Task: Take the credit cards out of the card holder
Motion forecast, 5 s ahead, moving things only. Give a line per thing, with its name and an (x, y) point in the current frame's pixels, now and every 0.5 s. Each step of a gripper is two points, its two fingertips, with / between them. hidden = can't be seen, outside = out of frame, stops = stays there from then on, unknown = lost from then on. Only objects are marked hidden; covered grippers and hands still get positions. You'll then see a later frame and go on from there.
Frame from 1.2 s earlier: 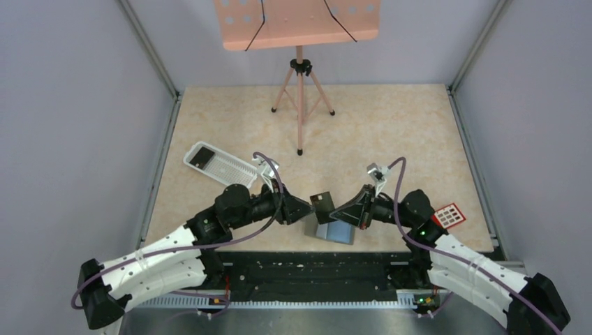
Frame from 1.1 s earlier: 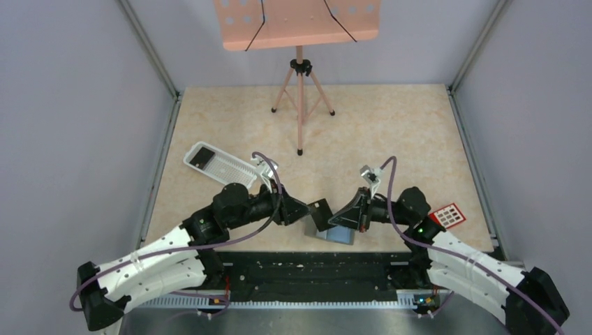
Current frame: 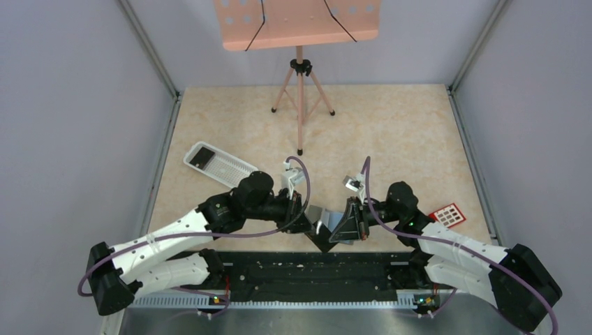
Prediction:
black credit card: (321, 237) (307, 207) (245, 171) (208, 156) (203, 156) stops
robot's left gripper: (313, 228)/(314, 229) (305, 208)/(305, 208) (237, 162)/(237, 162) (194, 156)/(194, 156) (191, 159)/(191, 159) (196, 158)/(196, 158) (197, 160)/(197, 160) (195, 162)/(195, 162) (195, 163)/(195, 163) stops
robot's right gripper: (329, 239)/(329, 239) (328, 229)/(327, 220) (332, 216)/(338, 200) stops

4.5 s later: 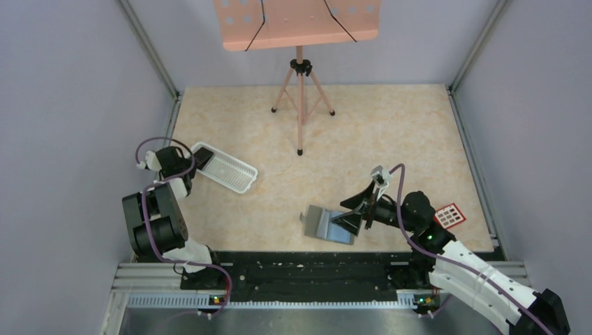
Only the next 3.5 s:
robot's left gripper: (193, 164)/(194, 161) (192, 167)/(193, 161) (191, 167)/(193, 160) (189, 165)/(191, 156) (188, 167)/(190, 157) (187, 167)/(190, 157) (191, 159)/(196, 149) (246, 152)/(265, 145)
robot's right gripper: (332, 218)/(340, 203) (332, 218)/(340, 203) (332, 217)/(340, 203) (331, 217)/(340, 203) (331, 217)/(339, 203) (331, 216)/(340, 202) (333, 214)/(345, 204) (350, 190)/(373, 189)

